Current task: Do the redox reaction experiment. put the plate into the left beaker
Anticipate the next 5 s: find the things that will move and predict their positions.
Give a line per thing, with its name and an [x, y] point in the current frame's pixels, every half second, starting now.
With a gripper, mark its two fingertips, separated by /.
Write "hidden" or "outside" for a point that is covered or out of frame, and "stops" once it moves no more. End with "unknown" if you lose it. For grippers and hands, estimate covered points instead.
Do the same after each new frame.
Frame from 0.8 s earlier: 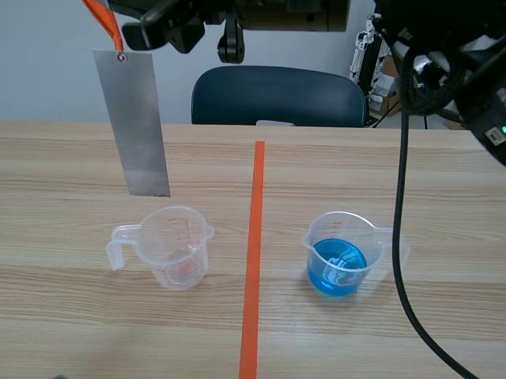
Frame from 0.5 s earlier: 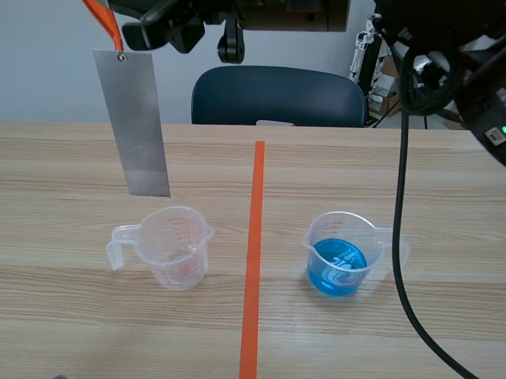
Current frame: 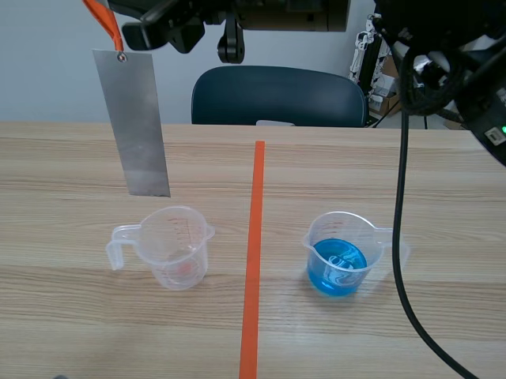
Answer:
metal plate with orange ribbon: [135, 122] [134, 129] [135, 135] [145, 137] [158, 142] [162, 152] [158, 164] [157, 177] [161, 192] [165, 207] [169, 219]
robot's right gripper: outside outside outside [129, 9]/[130, 8] [142, 28]/[144, 27] [143, 28]/[144, 28] [122, 54]/[123, 54] [141, 73]/[142, 73] [150, 87]/[151, 86] [129, 117]/[130, 117] [150, 146]/[151, 145]

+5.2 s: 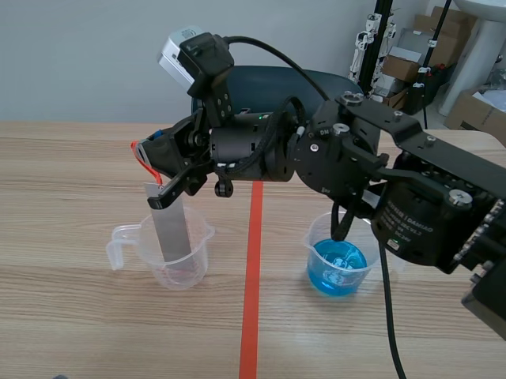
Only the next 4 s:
metal plate with orange ribbon: [170, 223] [183, 222] [187, 229] stops
robot's right gripper: [149, 146]/[150, 146] [108, 155]/[170, 119] [107, 148]/[170, 114] [111, 155]/[173, 120] stops

